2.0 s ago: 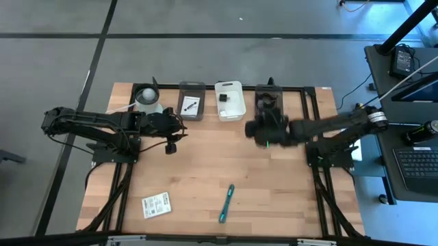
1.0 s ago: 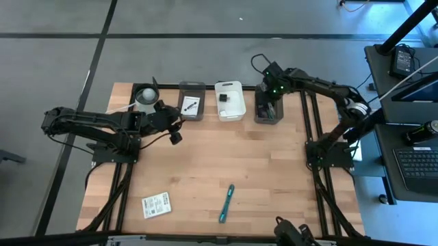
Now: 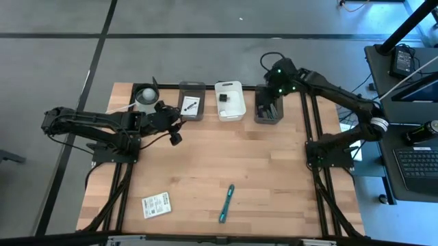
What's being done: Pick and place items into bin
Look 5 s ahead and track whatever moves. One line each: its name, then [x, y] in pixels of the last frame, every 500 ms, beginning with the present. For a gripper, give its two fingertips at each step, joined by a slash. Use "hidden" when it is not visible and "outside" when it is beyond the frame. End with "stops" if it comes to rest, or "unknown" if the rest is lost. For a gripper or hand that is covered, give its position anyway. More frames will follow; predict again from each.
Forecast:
white labelled packet: [156, 205] [156, 205] [156, 205] [156, 205] [158, 203] [169, 191] [180, 179] [186, 170] [192, 161] stops
robot's left gripper: [183, 116]/[186, 121] [185, 127]/[186, 132] [170, 164]/[170, 164] [158, 189]/[158, 189] [159, 196]/[159, 196] [166, 193]/[166, 194] [182, 171]/[182, 172] [195, 155]/[195, 155] [190, 155]/[190, 155] [181, 154]/[181, 154] [186, 153]/[186, 153]
robot's right gripper: [258, 96]/[261, 94] [236, 130]/[236, 130] [233, 155]/[233, 155] [226, 162]/[226, 162] [226, 161]/[226, 161] [225, 160]/[225, 160] [226, 153]/[227, 153] [228, 147]/[228, 147] [219, 155]/[220, 153] [211, 157]/[212, 152] [212, 164]/[212, 159]

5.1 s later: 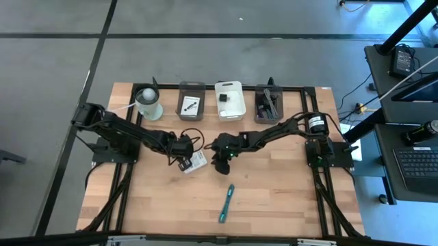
robot's right gripper: [212, 164]/[212, 159] [214, 169]/[215, 164] [218, 171]/[219, 167] [215, 168]/[217, 166] [214, 172]/[216, 170] [214, 169]/[216, 168] [210, 170]/[213, 169] [206, 166]/[211, 165] stops

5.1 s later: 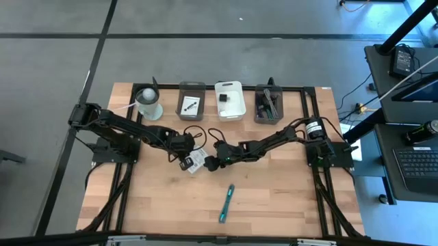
white labelled packet: [196, 160] [196, 160] [197, 160] [198, 159] [198, 159] [199, 158] [199, 158] [199, 159] [210, 137] [213, 111] [199, 96]
robot's left gripper: [190, 155]/[190, 155] [188, 155]/[188, 155] [190, 156]/[190, 156] [190, 156]/[190, 156] [189, 156]/[189, 157] [189, 157]/[189, 157] [194, 158]/[194, 158] [195, 155]/[195, 155] [191, 147]/[191, 147] [193, 141]/[193, 141] [193, 145]/[193, 145]
robot's right gripper: [204, 166]/[209, 165] [205, 165]/[209, 164] [204, 165]/[209, 164] [204, 165]/[208, 163] [201, 164]/[206, 163] [202, 158]/[207, 158] [203, 157]/[206, 157] [203, 159]/[204, 158] [211, 145]/[212, 144] [224, 112]/[225, 111] [200, 93]/[201, 92]

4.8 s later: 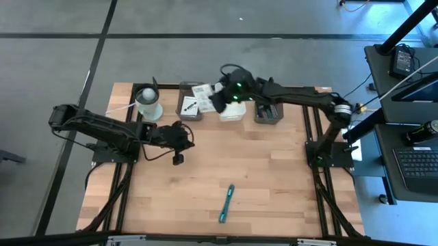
white labelled packet: [205, 98] [190, 94] [189, 98] [190, 101] stops
robot's left gripper: [195, 145]/[195, 146] [190, 138]/[190, 138] [187, 138]/[187, 138] [187, 139]/[187, 139] [186, 141]/[186, 141] [186, 136]/[186, 136] [186, 134]/[186, 134] [186, 132]/[186, 132] [186, 138]/[186, 138] [178, 145]/[178, 145] [172, 146]/[172, 146]
robot's right gripper: [210, 99]/[211, 98] [191, 90]/[193, 90] [191, 95]/[193, 94] [190, 94]/[196, 93] [193, 87]/[199, 87] [219, 93]/[224, 88] [242, 135]/[246, 132] [246, 149]/[250, 147] [235, 169]/[235, 169] [236, 183]/[236, 183] [238, 193]/[238, 193]

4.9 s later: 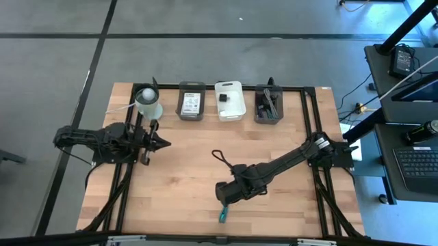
teal utility knife: [227, 204] [227, 204] [228, 203] [236, 201] [251, 195] [251, 182] [263, 142] [268, 114] [270, 100] [269, 104] [269, 105]
robot's right gripper: [237, 194]/[237, 194] [234, 191]/[238, 191] [228, 196]/[237, 198] [241, 193]/[246, 193] [249, 183]/[251, 183] [249, 174]/[251, 174] [258, 138]/[259, 138] [264, 75]/[265, 74] [262, 88]/[263, 88] [262, 100]/[265, 98] [265, 95]/[270, 91]

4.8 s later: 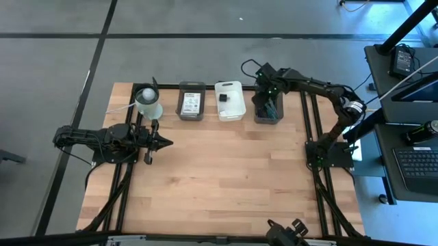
robot's right gripper: [262, 99]/[266, 95] [262, 102]/[263, 101] [256, 139]/[256, 139] [258, 155]/[258, 154] [265, 148]/[265, 148] [273, 142]/[273, 142] [276, 147]/[276, 147] stops

